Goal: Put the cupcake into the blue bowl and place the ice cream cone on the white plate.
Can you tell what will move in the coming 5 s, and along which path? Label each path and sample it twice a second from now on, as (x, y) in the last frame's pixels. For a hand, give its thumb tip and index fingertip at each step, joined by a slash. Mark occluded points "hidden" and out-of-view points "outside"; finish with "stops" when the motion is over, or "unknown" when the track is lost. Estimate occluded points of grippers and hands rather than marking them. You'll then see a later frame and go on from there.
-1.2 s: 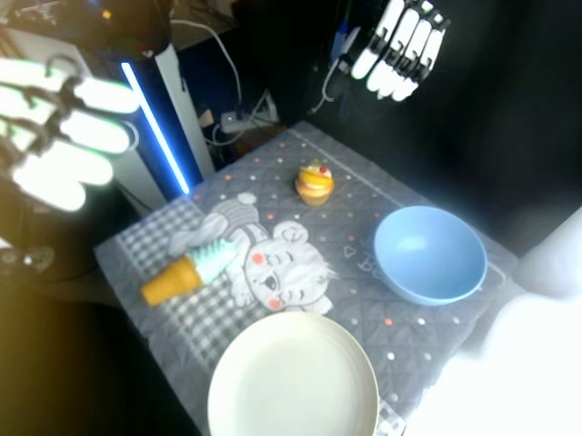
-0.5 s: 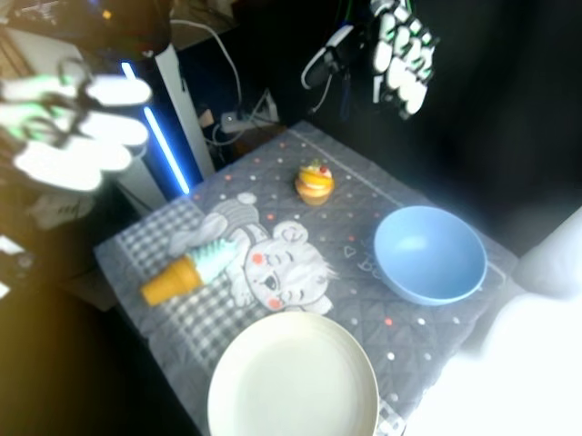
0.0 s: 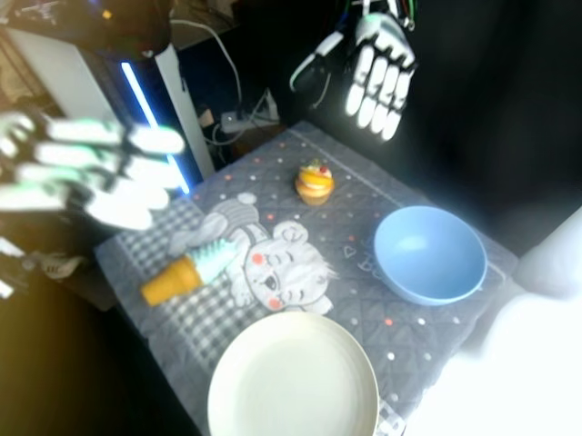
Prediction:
cupcake with yellow topping: (315, 183) (315, 183) (315, 183) (315, 183) (315, 183) (315, 183) (315, 182) (315, 181) (315, 180) (317, 174) (332, 159)
toy ice cream cone: (190, 272) (190, 272) (190, 272) (190, 272) (190, 272) (190, 272) (189, 271) (188, 271) (187, 271) (190, 265) (206, 254)
left robot hand: (91, 167)/(181, 143) (123, 200)/(204, 195) (145, 218)/(216, 227) (162, 229)/(231, 247) (168, 234)/(236, 260) (174, 239)/(237, 272) (178, 245)/(233, 274) (181, 249)/(228, 275) (185, 254)/(223, 276) (186, 249)/(226, 270) (197, 235)/(244, 254)
right robot hand: (294, 88)/(350, 113) (292, 106)/(336, 148) (282, 120)/(318, 170) (282, 134)/(309, 190) (281, 141)/(305, 198) (281, 147)/(302, 203) (287, 152)/(302, 200) (293, 158)/(303, 196) (299, 163)/(303, 193) (300, 159)/(306, 187) (312, 149)/(321, 171)

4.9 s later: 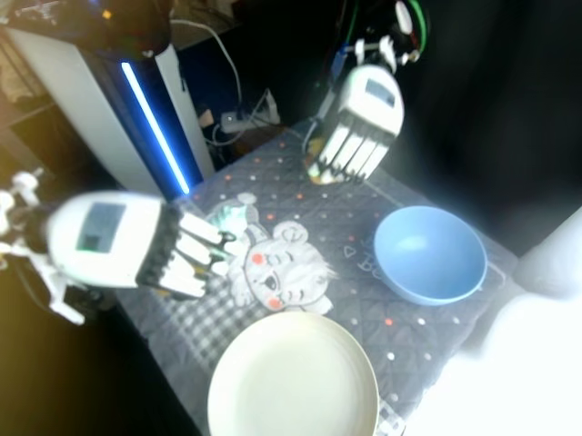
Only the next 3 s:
cupcake with yellow topping: (325, 161) (361, 150) (384, 175) (406, 200) (424, 222) (424, 231) (425, 253)
toy ice cream cone: (201, 247) (224, 280) (243, 308) (261, 336) (276, 360) (276, 367) (282, 367)
left robot hand: (194, 230)/(241, 249) (209, 254)/(257, 276) (230, 281)/(281, 309) (251, 307)/(305, 342) (268, 329)/(324, 371) (266, 329)/(336, 377) (267, 303)/(378, 365)
right robot hand: (306, 150)/(313, 173) (336, 144)/(353, 163) (358, 169)/(379, 192) (379, 193)/(405, 221) (395, 214)/(425, 245) (394, 218)/(428, 252) (392, 220)/(444, 272)

